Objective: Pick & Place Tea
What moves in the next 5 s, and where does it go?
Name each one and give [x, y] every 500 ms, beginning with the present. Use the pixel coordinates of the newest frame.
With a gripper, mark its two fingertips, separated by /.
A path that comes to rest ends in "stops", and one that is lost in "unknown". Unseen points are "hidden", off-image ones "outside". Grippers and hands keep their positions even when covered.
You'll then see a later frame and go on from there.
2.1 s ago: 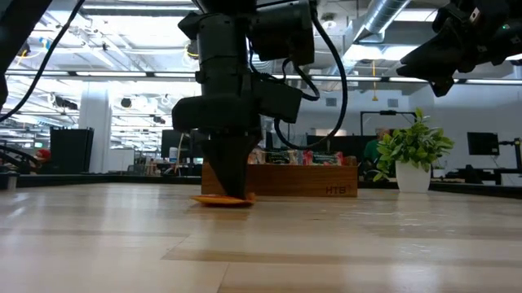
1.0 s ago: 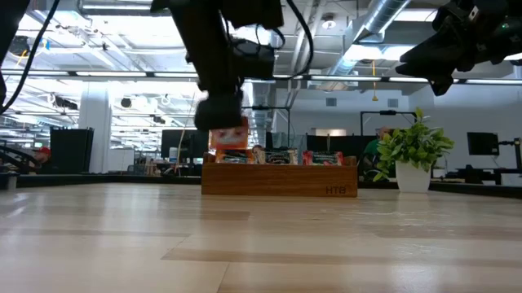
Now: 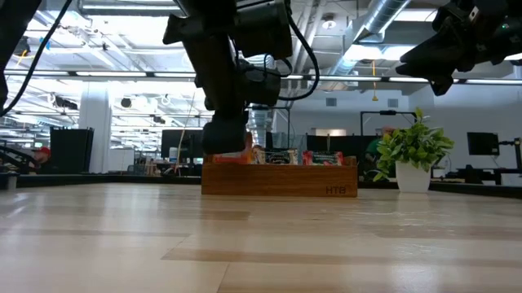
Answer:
orange tea bag packet: [233, 154] [233, 158] [233, 162] [232, 165] [233, 168] stops
robot's left gripper: [241, 133]/[241, 133] [241, 137]/[241, 137] [241, 141]/[241, 141] [239, 141]/[239, 141] [239, 144]/[239, 150] [237, 95]/[237, 102] [179, 33]/[185, 34] [159, 83]/[164, 81] [165, 104]/[170, 99] [152, 96]/[156, 90] [149, 102]/[153, 95]
robot's right gripper: [399, 62]/[395, 72] [399, 62]/[395, 71] [398, 62]/[395, 71] [398, 62]/[395, 71] [399, 62]/[395, 72] [399, 62]/[395, 71] [398, 62]/[396, 72] [403, 56]/[399, 68] [406, 53]/[402, 66] [427, 9]/[416, 24] [437, 18]/[423, 31]

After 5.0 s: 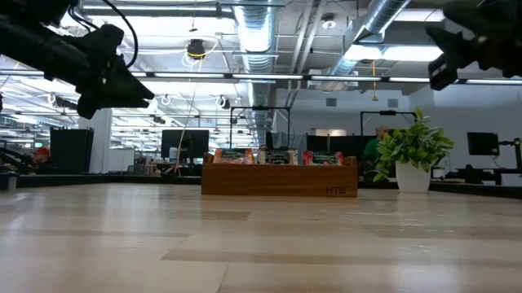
robot's left gripper: [149, 102]/[153, 95] [147, 92]/[151, 85] [146, 105]/[147, 97] [137, 122]/[135, 113] [147, 98]/[145, 88] [142, 88]/[137, 76] [139, 98]/[135, 86] stops
robot's right gripper: [437, 18]/[423, 31] [451, 4]/[434, 19] [458, 12]/[439, 26] [444, 36]/[428, 47] [461, 23]/[442, 33] [484, 9]/[459, 20] stops

